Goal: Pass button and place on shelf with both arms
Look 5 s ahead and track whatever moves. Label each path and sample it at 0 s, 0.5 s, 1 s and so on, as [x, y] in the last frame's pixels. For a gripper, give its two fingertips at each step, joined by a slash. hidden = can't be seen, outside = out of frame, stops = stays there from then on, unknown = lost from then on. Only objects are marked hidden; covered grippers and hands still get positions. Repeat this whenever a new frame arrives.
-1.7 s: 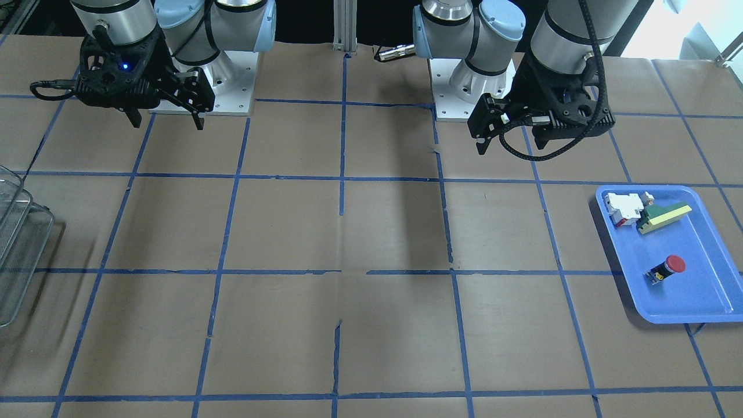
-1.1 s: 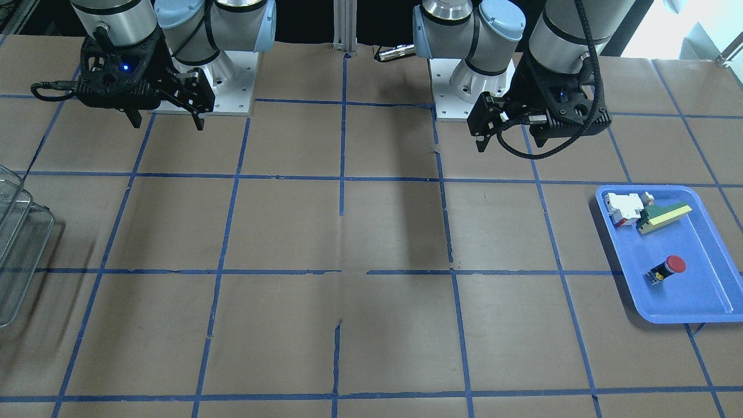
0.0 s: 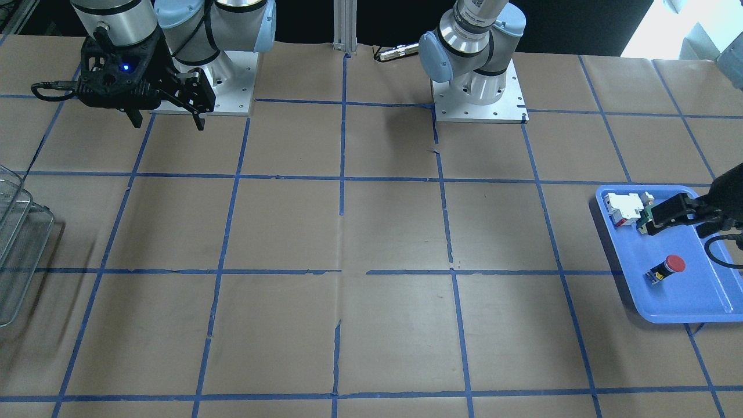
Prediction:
red push button: [666, 269] [666, 269] [666, 269] [666, 269] [666, 269] [660, 266] [635, 250] [611, 235] [555, 213] [462, 184] [391, 161]
robot's left gripper: [696, 233]/[649, 230] [732, 261]/[690, 253] [723, 267]/[684, 260] [702, 264]/[667, 259] [692, 265]/[658, 262] [687, 264]/[658, 262] [680, 263]/[665, 262] [663, 244]/[647, 241] [552, 209]/[538, 200] [463, 177]/[454, 165] [397, 164]/[387, 147]
robot's right gripper: [199, 128]/[142, 125] [199, 128]/[142, 125] [199, 131]/[143, 126] [198, 132]/[142, 126] [197, 133]/[141, 126] [196, 133]/[140, 126] [199, 138]/[148, 126] [217, 145]/[178, 127] [232, 149]/[216, 124] [244, 149]/[242, 118] [251, 153]/[259, 113]

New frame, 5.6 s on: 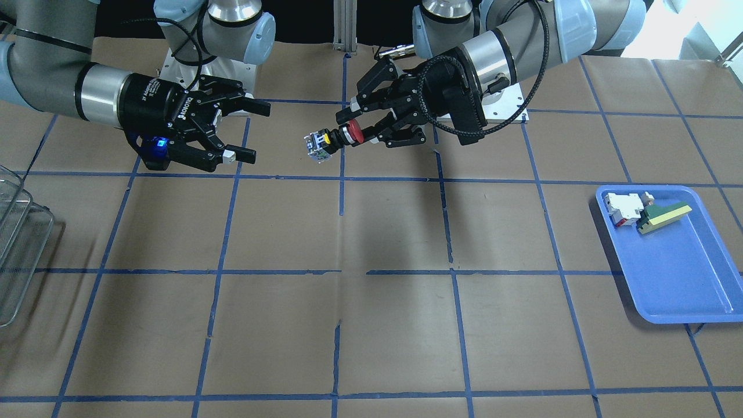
red push button: [333, 139] [329, 136] [326, 132] [324, 130] [324, 130] [324, 129] [324, 129] [324, 129] [325, 130] [327, 137] [301, 150]
robot's left gripper: [348, 140]/[336, 121] [339, 137]/[327, 117] [338, 134]/[326, 113] [337, 132]/[325, 110] [336, 131]/[324, 110] [336, 131]/[324, 109] [336, 131]/[324, 109] [336, 130]/[324, 108] [336, 130]/[324, 108] [336, 130]/[324, 108] [340, 133]/[323, 100]
robot's right gripper: [258, 156]/[271, 112] [258, 173]/[273, 126] [277, 169]/[289, 122] [282, 166]/[293, 118] [280, 172]/[292, 123] [280, 175]/[292, 126] [302, 167]/[309, 119] [306, 162]/[312, 115] [312, 156]/[316, 122] [314, 150]/[316, 130] [313, 149]/[315, 132]

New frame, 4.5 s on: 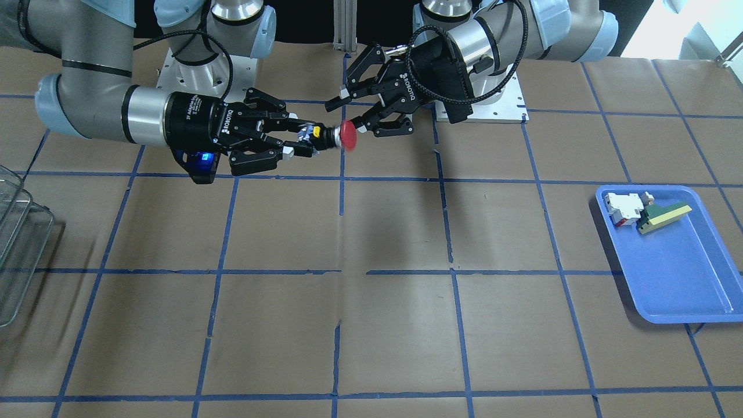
red push button: [329, 136] [302, 149] [276, 163] [178, 171] [67, 176] hidden hidden hidden hidden hidden hidden
robot's left gripper: [336, 130]/[324, 108] [340, 132]/[323, 102] [361, 142]/[334, 92] [409, 182]/[380, 150] [478, 192]/[437, 187] [524, 167]/[471, 174] [547, 156]/[492, 163] [560, 157]/[502, 163] stops
robot's right gripper: [314, 150]/[316, 130] [313, 149]/[315, 132] [271, 159]/[275, 143] [174, 165]/[175, 152] [58, 165]/[45, 158] outside outside outside outside outside outside

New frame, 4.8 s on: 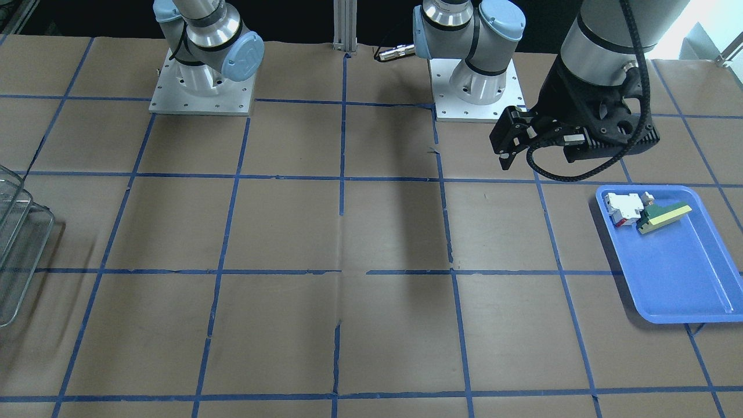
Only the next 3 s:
robot's right gripper: outside outside outside [44, 139]/outside [177, 120]/[116, 116] [208, 105]/[151, 105] [220, 105]/[164, 107]

